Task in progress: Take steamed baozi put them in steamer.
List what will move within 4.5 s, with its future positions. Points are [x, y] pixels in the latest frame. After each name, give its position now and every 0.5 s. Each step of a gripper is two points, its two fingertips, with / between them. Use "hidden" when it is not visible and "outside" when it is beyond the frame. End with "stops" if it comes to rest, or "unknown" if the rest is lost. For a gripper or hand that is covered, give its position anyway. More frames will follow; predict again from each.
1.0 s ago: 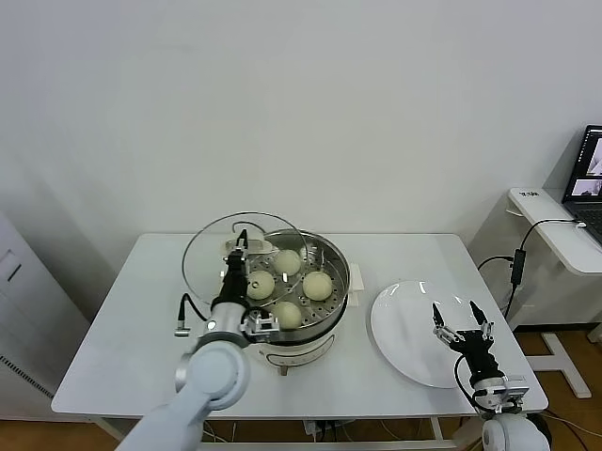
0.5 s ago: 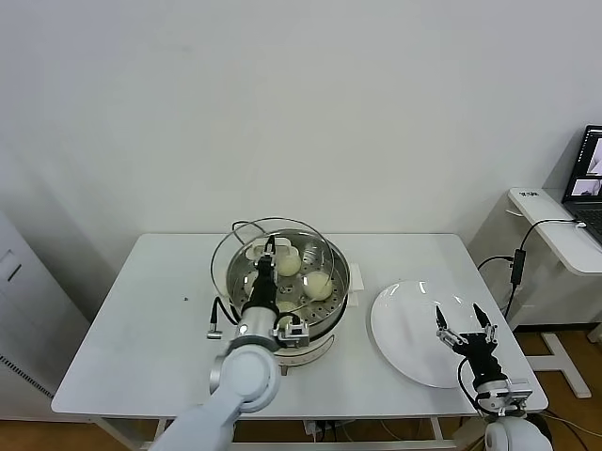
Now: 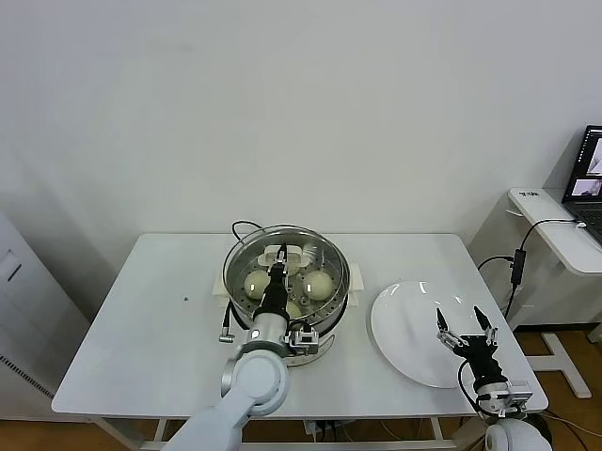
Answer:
robot's left gripper: [284, 239]/[284, 241] [288, 243]/[288, 244] [289, 245]/[289, 247] [288, 247]/[288, 249] [280, 244]/[286, 261] [263, 235]/[296, 265] [179, 233]/[218, 243] [149, 269]/[185, 271] [155, 286]/[191, 288] [157, 289]/[192, 291]
robot's right gripper: [471, 311]/[436, 311] [473, 313]/[438, 313] [474, 314]/[439, 314] [475, 316]/[440, 316] [474, 314]/[439, 315] [468, 311]/[433, 311] [465, 309]/[430, 309] [461, 309]/[426, 310] stops

